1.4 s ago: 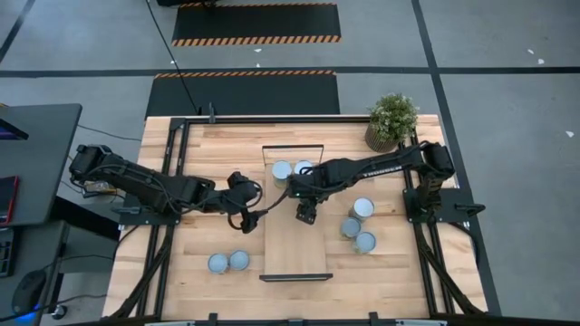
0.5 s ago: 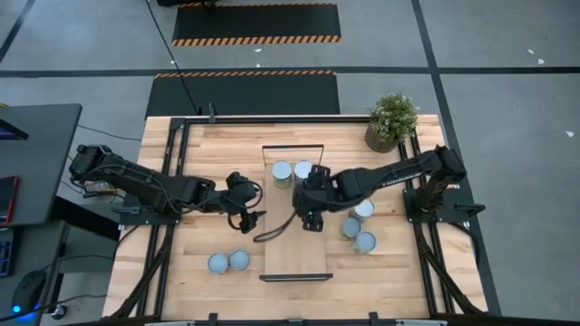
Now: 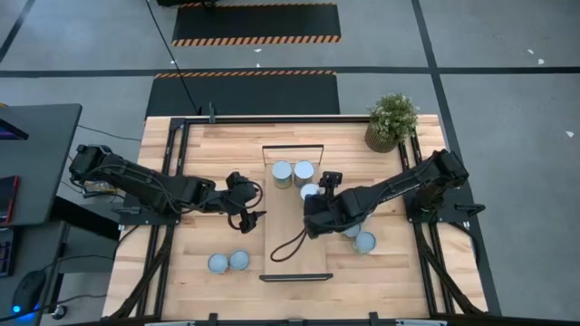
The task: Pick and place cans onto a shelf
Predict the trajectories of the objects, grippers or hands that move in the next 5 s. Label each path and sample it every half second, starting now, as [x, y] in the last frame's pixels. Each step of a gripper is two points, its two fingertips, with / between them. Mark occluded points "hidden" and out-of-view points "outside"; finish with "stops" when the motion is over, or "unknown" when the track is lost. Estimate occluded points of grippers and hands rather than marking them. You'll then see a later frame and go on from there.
robot's left gripper: [259, 191]/[267, 212] [259, 191]/[266, 212] [259, 192]/[266, 213] [258, 193]/[265, 214] [258, 193]/[265, 214] [258, 196]/[264, 217] [258, 196]/[264, 218] [257, 199]/[262, 220] [247, 197]/[251, 220] [244, 205]/[249, 226] [247, 205]/[251, 227]
robot's right gripper: [316, 205]/[319, 183] [318, 198]/[321, 177] [326, 201]/[328, 180] [345, 208]/[354, 188] [354, 215]/[366, 198] [358, 217]/[367, 203] [344, 207]/[352, 189] [314, 237]/[314, 215] [288, 235]/[284, 213] [285, 232]/[279, 210] [287, 228]/[280, 205]

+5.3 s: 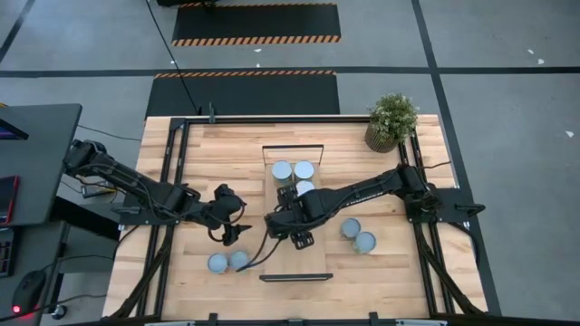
tall can with grey label: [280, 212] [280, 212] [280, 212] [279, 212] [279, 211] [281, 204] [281, 198] [281, 194] [281, 192] stops
robot's left gripper: [247, 206]/[252, 227] [253, 185]/[266, 204] [262, 194]/[272, 214] [258, 202]/[267, 222] [261, 202]/[270, 223] [260, 190]/[271, 209] [264, 196]/[273, 218] [263, 183]/[274, 203] [262, 213]/[267, 236] [261, 218]/[265, 241] [260, 218]/[264, 241]
robot's right gripper: [291, 228]/[284, 205] [294, 226]/[288, 203] [293, 217]/[287, 194] [293, 210]/[287, 188] [290, 222]/[285, 198] [288, 215]/[283, 192] [280, 217]/[275, 194] [281, 199]/[277, 177] [296, 222]/[292, 197] [312, 233]/[312, 207] [330, 239]/[333, 213]

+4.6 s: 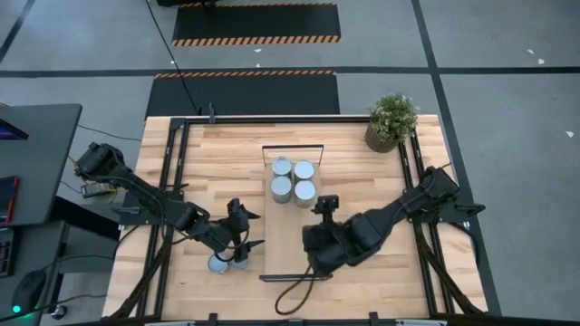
short silver-lidded can: hidden hidden hidden hidden hidden [362, 225] [363, 225] [365, 224] [339, 226] hidden hidden
robot's right gripper: [313, 238]/[313, 212] [334, 238]/[338, 212] [343, 233]/[351, 211] [344, 232]/[354, 212] [345, 235]/[356, 216] [349, 229]/[360, 210] [354, 230]/[366, 212] [358, 229]/[367, 214] [335, 231]/[339, 213] [320, 240]/[320, 221] [310, 243]/[308, 223]

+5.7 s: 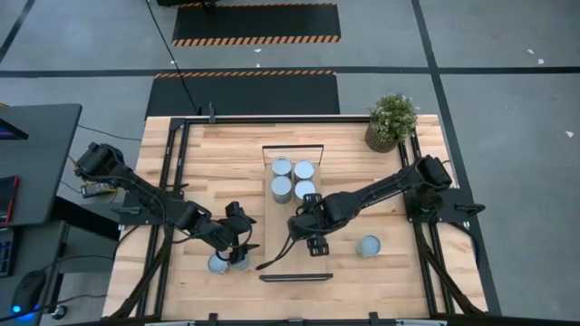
robot's left gripper: [256, 223]/[260, 246] [256, 223]/[260, 246] [256, 223]/[259, 246] [256, 224]/[259, 246] [256, 227]/[258, 249] [256, 228]/[258, 251] [255, 228]/[258, 251] [250, 240]/[250, 262] [242, 248]/[243, 271] [233, 252]/[234, 276] [209, 254]/[213, 278]
robot's right gripper: [309, 240]/[307, 218] [309, 239]/[305, 217] [318, 235]/[315, 214] [318, 227]/[315, 206] [313, 230]/[311, 208] [310, 236]/[305, 215] [309, 227]/[305, 207] [317, 222]/[316, 200] stops

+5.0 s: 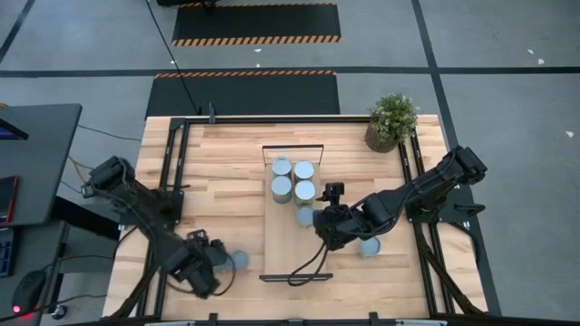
short silver-lidded can: [218, 264] [218, 264] [220, 263] [225, 259] [246, 246] [269, 231] [282, 222] [282, 220] [283, 218] [283, 216] [284, 213]
robot's left gripper: [207, 254]/[211, 278] [201, 260]/[205, 282] [220, 257]/[223, 280] [222, 257]/[225, 275] [231, 234]/[232, 254] [277, 222]/[274, 240] [283, 218]/[279, 238] [289, 216]/[283, 238] [286, 213]/[279, 232] [288, 211]/[282, 230] [283, 202]/[282, 222]

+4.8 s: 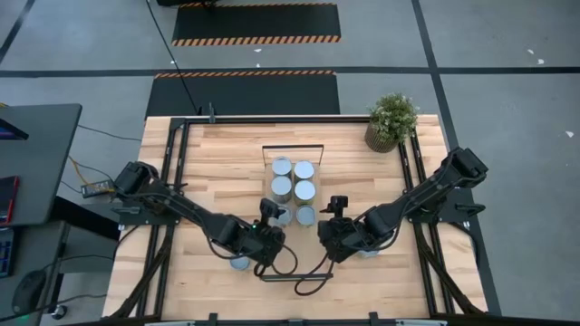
robot's left gripper: [285, 210]/[281, 230] [283, 197]/[283, 217] [282, 205]/[281, 225] [281, 208]/[280, 227] [280, 207]/[280, 227] [259, 216]/[256, 237] [252, 226]/[251, 247] [253, 227]/[251, 248] [253, 233]/[252, 254] stops
robot's right gripper: [320, 234]/[321, 212] [313, 220]/[316, 199] [313, 227]/[315, 205] [313, 227]/[313, 208] [312, 221]/[313, 202] [328, 237]/[329, 215] [358, 252]/[362, 231] [365, 253]/[373, 234] [367, 253]/[373, 236] [345, 241]/[350, 223] [322, 246]/[323, 226]

